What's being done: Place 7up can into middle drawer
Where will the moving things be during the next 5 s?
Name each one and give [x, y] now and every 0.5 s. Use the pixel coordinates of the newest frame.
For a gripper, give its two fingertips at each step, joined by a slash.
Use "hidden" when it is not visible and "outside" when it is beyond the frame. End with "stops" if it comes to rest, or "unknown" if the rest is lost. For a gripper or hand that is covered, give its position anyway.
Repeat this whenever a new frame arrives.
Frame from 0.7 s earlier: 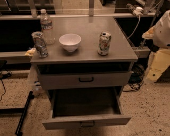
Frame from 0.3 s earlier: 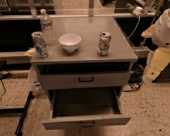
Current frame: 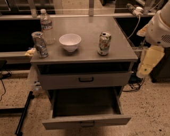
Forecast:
white and green 7up can: [104, 43] [104, 43] [104, 43] [104, 43] [104, 43] [104, 43] [105, 45] [109, 47] [117, 51] [116, 57] [116, 71]
robot gripper: [140, 76]/[137, 34] [128, 67]/[127, 31] [119, 60]/[120, 28] [111, 54]/[114, 25] [102, 48]/[108, 23] [100, 50]/[104, 30] [103, 51]/[104, 37] [108, 53]/[109, 41] [117, 58]/[117, 44] [116, 64]/[116, 50] [116, 80]/[116, 65]

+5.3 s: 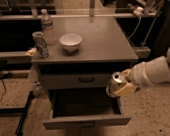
white and green 7up can: [116, 84] [114, 91] [114, 94] [111, 101] [108, 105] [105, 106] [103, 105] [100, 105] [99, 105] stops
robot gripper: [115, 94]/[115, 79] [113, 99]/[114, 84] [113, 103]/[113, 88] [110, 110]/[110, 96] [106, 113]/[107, 100] [104, 113]/[104, 101] [101, 111]/[102, 100] [99, 111]/[99, 100] [97, 110]/[98, 100] stops

